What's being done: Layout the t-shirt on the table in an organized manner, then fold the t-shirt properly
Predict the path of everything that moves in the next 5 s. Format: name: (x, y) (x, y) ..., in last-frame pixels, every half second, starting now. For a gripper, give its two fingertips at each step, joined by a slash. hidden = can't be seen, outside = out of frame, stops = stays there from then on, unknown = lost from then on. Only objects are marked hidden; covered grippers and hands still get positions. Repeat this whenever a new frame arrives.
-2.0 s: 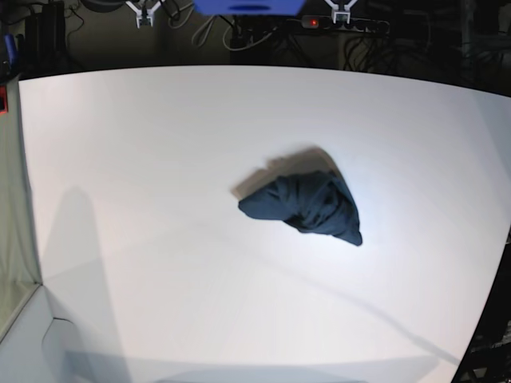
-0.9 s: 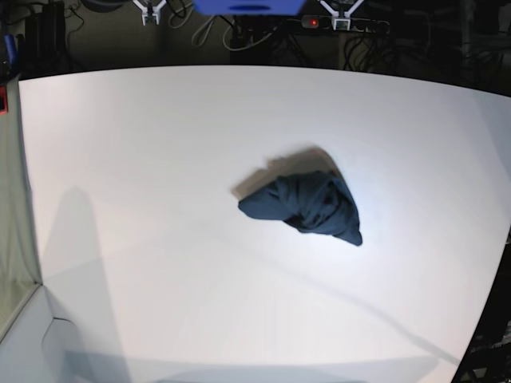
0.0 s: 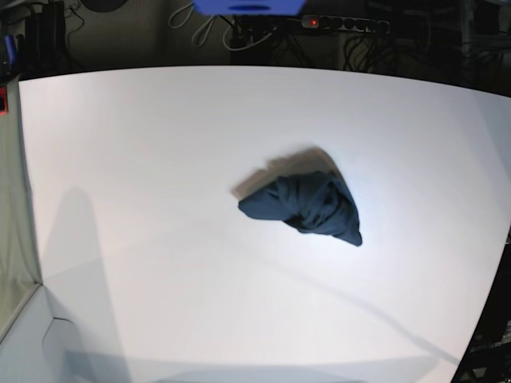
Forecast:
dark blue t-shirt: (310, 204) (310, 204) (310, 204) (310, 204) (310, 204) (310, 204) (309, 203) (309, 202) (314, 194) (322, 183) (327, 178)
robot's left gripper: outside (381, 19)/(381, 19) (391, 62)/(391, 62) (415, 104)/(395, 106) (413, 174)/(380, 177) (359, 180)/(326, 174) (353, 195)/(319, 185) (325, 181)/(324, 181) (323, 169)/(321, 168) (334, 145)/(333, 145) (334, 138)/(333, 137)
robot's right gripper: outside (107, 27)/(106, 27) (111, 86)/(109, 87) (152, 112)/(132, 116) (171, 124)/(146, 129) (169, 126)/(144, 131) (169, 126)/(144, 131) (169, 125)/(144, 130) (170, 134)/(145, 139) (243, 155)/(217, 166) (282, 167)/(257, 180)

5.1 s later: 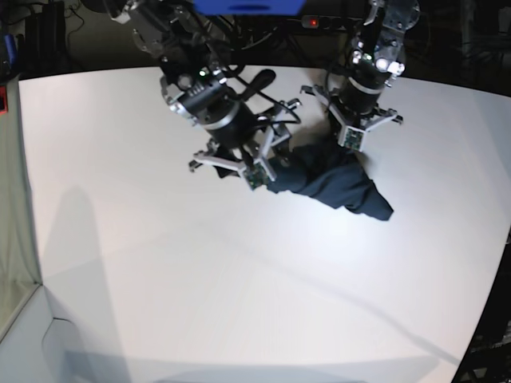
dark blue t-shirt: (328, 177) (328, 177) (328, 177) (280, 208) (268, 212) (278, 203) (276, 203) (275, 205) (271, 212) (266, 220) (261, 220)
robot's left gripper: (334, 138)/(333, 137) (334, 138)/(333, 137) (334, 138)/(333, 137) (375, 139)/(374, 139) (365, 193)/(364, 192) (335, 187)/(307, 177) (293, 200)/(272, 180) (286, 207)/(265, 188) (284, 217)/(265, 199) (282, 228)/(280, 226) (316, 227)/(314, 225)
robot's right gripper: (285, 165)/(261, 178) (284, 168)/(262, 181) (279, 173)/(277, 175) (229, 215)/(226, 216) (251, 191)/(248, 192) (251, 183)/(248, 185) (251, 179)/(248, 180) (251, 179)/(248, 180) (246, 179)/(243, 180) (239, 180)/(236, 181) (181, 212)/(179, 212)

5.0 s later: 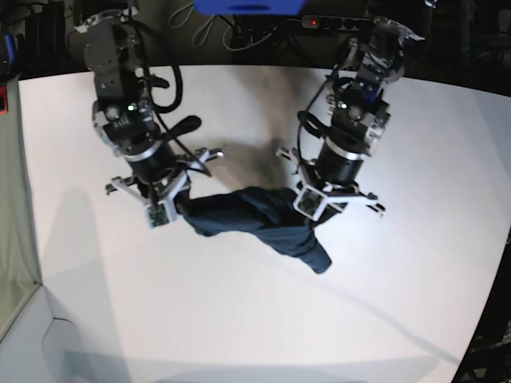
dark blue t-shirt: (261, 220) (319, 199) (303, 187) (314, 178) (315, 176) (315, 176) (312, 180) (284, 180) (250, 176) stops
robot's left gripper: (316, 227)/(314, 225) (345, 208)/(343, 207) (321, 184)/(319, 183) (323, 161)/(321, 160) (314, 156)/(312, 155) (314, 157)/(312, 156) (329, 168)/(326, 167) (345, 176)/(342, 175) (362, 180)/(362, 180) (281, 172)/(281, 172) (269, 133)/(269, 133)
robot's right gripper: (181, 212)/(179, 212) (148, 205)/(147, 205) (190, 191)/(182, 195) (265, 148)/(244, 167) (283, 156)/(263, 177) (278, 162)/(259, 180) (265, 173)/(262, 176) (235, 191)/(232, 193) (197, 195)/(195, 196) (198, 196)/(195, 198) (211, 206)/(189, 220)

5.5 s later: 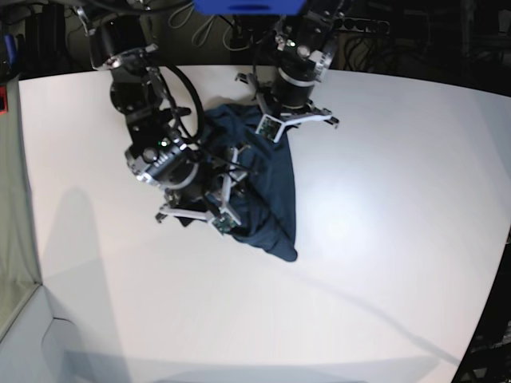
dark blue t-shirt: (248, 180) (246, 182) (233, 204) (235, 216) (241, 225) (207, 296) (188, 307) (144, 305) (149, 286) (142, 286) (177, 301)
robot's left gripper: (271, 133)/(271, 133) (269, 135)/(269, 135) (272, 139)/(272, 139) (298, 146)/(298, 145) (404, 211)/(404, 211) (421, 230)/(420, 230) (423, 221)/(423, 221) stops
robot's right gripper: (240, 195)/(216, 214) (231, 208)/(229, 209) (190, 283)/(188, 284) (163, 331)/(161, 332) (168, 300)/(166, 302) outside (145, 336)/(144, 339) (163, 282)/(162, 285) (121, 318)/(118, 319) (127, 346)/(124, 348) outside

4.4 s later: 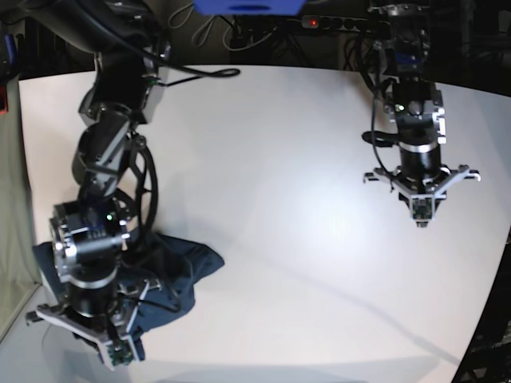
dark blue t-shirt: (134, 282) (176, 300) (180, 305) (244, 315) (279, 264) (263, 231) (263, 231) (263, 231) (263, 231) (273, 229) (319, 217)
robot's left gripper: (420, 223)/(419, 223) (420, 223)/(420, 223) (423, 227)/(423, 227) (453, 247)/(452, 247) (470, 241)/(470, 241) (397, 243)/(396, 243) (362, 221)/(362, 221) (409, 208)/(409, 208) (312, 234)/(311, 234) (318, 208)/(317, 208) (377, 179)/(376, 179)
robot's right gripper: (100, 346)/(97, 347) (132, 367)/(129, 368) outside outside (207, 365)/(203, 365) (149, 288)/(111, 287) (148, 266)/(104, 266) (181, 248)/(144, 254) (198, 219)/(162, 226) (181, 256)/(142, 261) (196, 255)/(159, 267)

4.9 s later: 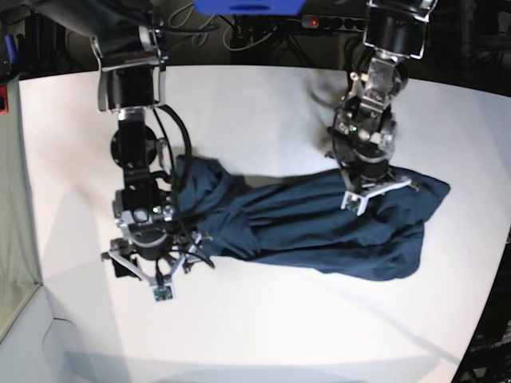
dark blue t-shirt: (311, 220) (351, 204) (351, 204) (349, 205) (343, 207) (332, 219) (318, 230) (312, 233) stops
robot's left gripper: (367, 184)/(367, 184) (406, 173)/(405, 173) (405, 173)/(405, 173) (405, 173)/(405, 173) (405, 173)/(405, 173) (405, 174)/(405, 174) (406, 172)/(405, 172) (406, 166)/(405, 166) stops
robot's right gripper: (183, 270)/(145, 276) (210, 222)/(176, 238) (238, 200)/(205, 220) (229, 211)/(213, 221) (214, 241)/(213, 242) (203, 247)/(202, 248) (205, 337)/(203, 338) (204, 336)/(192, 343) (215, 251)/(183, 269) (229, 225)/(199, 243) (249, 235)/(222, 255)

